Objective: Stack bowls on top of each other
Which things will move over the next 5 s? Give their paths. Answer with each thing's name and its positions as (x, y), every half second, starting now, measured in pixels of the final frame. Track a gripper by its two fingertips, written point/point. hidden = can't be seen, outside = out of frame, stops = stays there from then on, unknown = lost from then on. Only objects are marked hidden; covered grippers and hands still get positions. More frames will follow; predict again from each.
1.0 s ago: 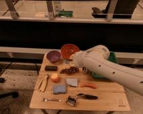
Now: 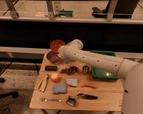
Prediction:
red bowl: (58, 47) (55, 47) (51, 48) (51, 49) (51, 50) (52, 51) (52, 53) (53, 55) (54, 56) stops
robot's right gripper: (58, 53)/(57, 52) (50, 54)/(50, 52) (52, 55)/(51, 53) (52, 55)/(51, 53) (52, 55)/(51, 54) (51, 56)/(51, 55) (52, 59)/(50, 52) (54, 62)/(50, 49) (54, 61)/(51, 48) (53, 59)/(50, 45) (54, 59)/(52, 45)

